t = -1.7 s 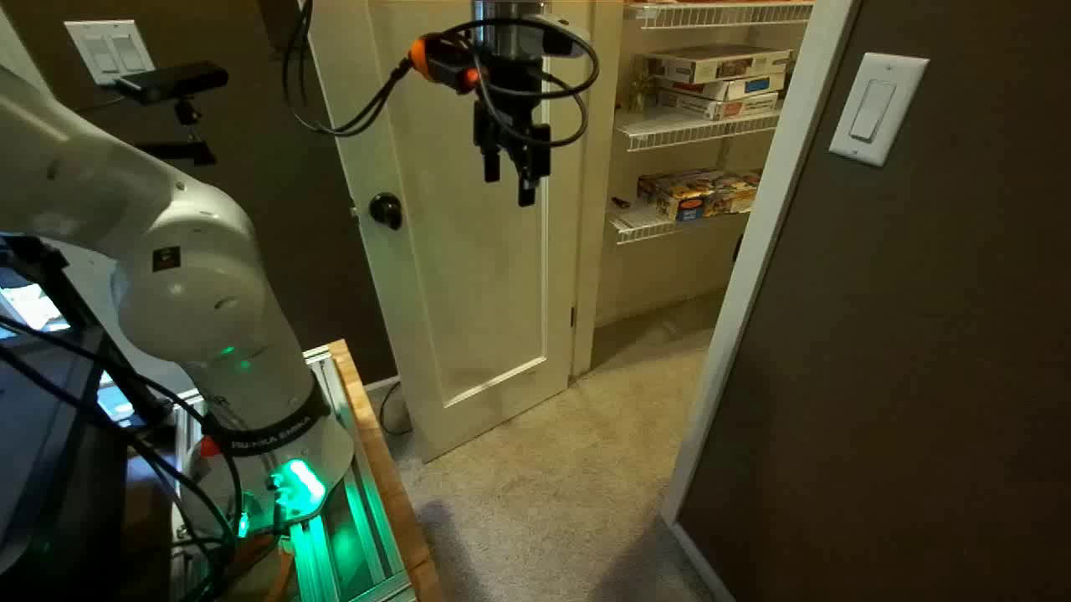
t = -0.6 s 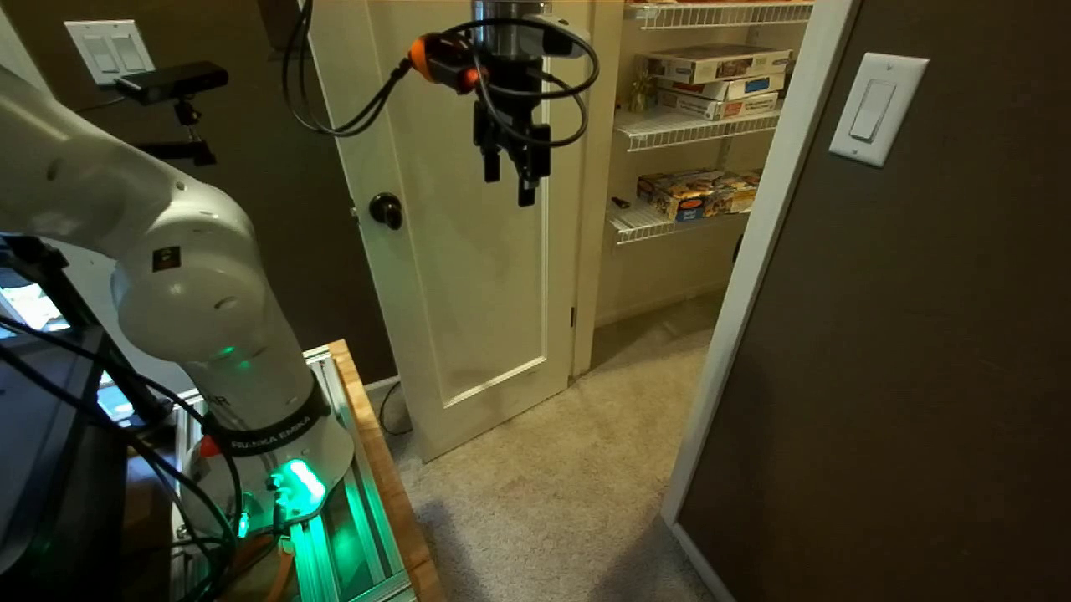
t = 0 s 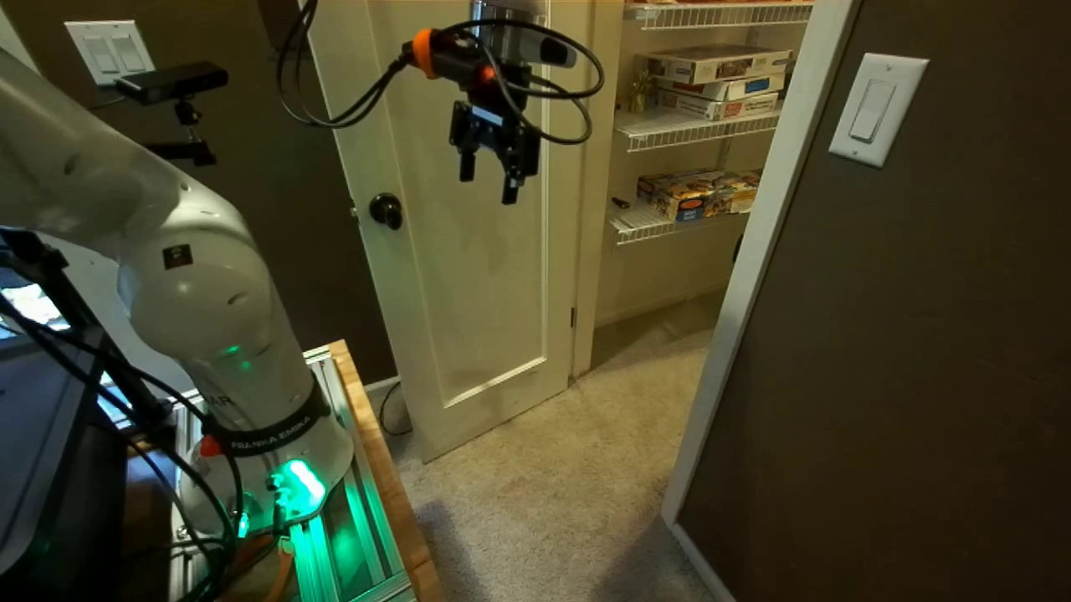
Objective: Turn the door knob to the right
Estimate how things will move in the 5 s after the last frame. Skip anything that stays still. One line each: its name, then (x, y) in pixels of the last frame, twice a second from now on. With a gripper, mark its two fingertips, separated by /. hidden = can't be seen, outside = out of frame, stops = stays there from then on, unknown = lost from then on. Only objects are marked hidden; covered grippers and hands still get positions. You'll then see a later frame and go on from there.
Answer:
gripper: (509, 203)/(470, 182) (486, 221)/(441, 202) (443, 234)/(396, 220) (445, 234)/(398, 220) (436, 226)/(386, 217) (424, 202)/(375, 203) (429, 205)/(382, 210) (419, 204)/(374, 211) (416, 206)/(375, 216) (410, 213)/(372, 221) (404, 218)/(381, 222)

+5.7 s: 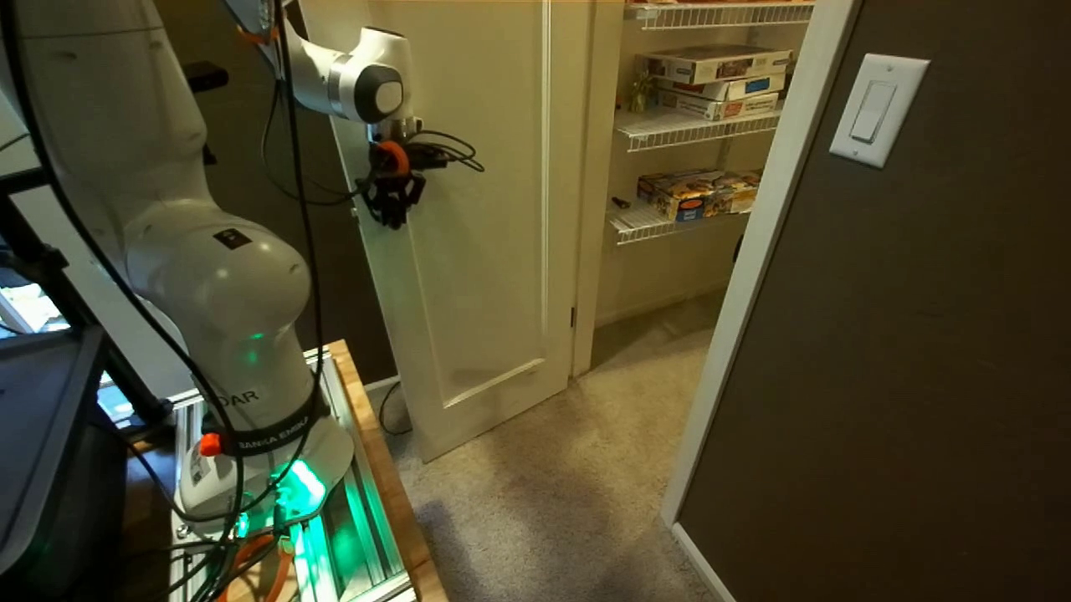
gripper: (402, 220)/(384, 222) (404, 224)/(386, 223) (403, 227)/(386, 221) (401, 228)/(385, 220) (397, 227)/(383, 218) (398, 227)/(384, 219) (395, 225)/(382, 217) (395, 225)/(382, 217) (395, 226)/(382, 215) (396, 227)/(384, 214) (400, 225)/(380, 200)

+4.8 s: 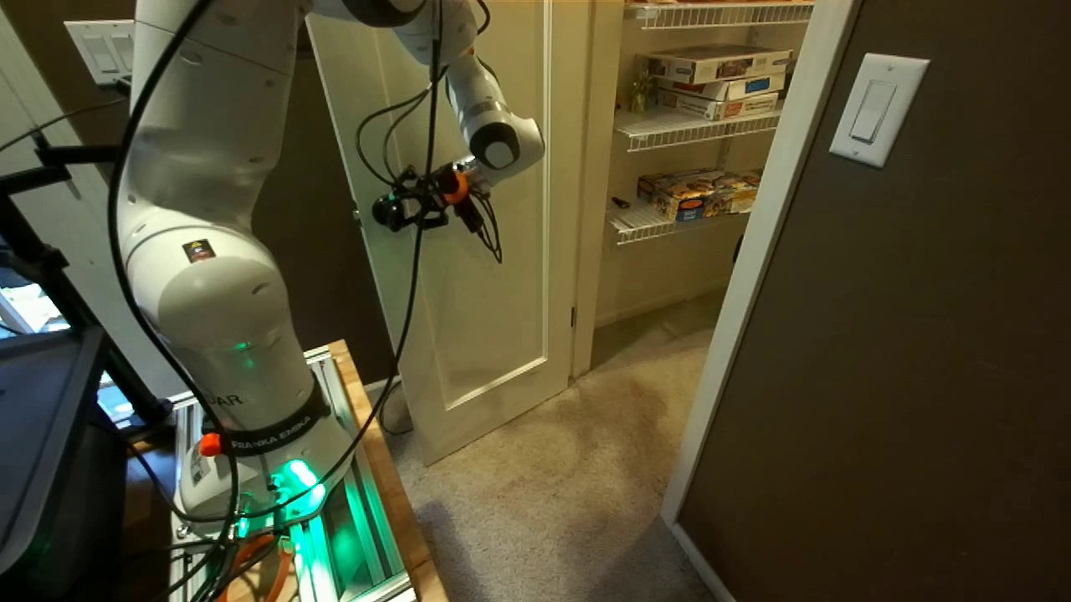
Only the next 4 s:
gripper: (398, 226)/(383, 208) (405, 223)/(378, 191) (446, 213)/(411, 189) (477, 187)/(436, 173) (501, 168)/(454, 158) stops

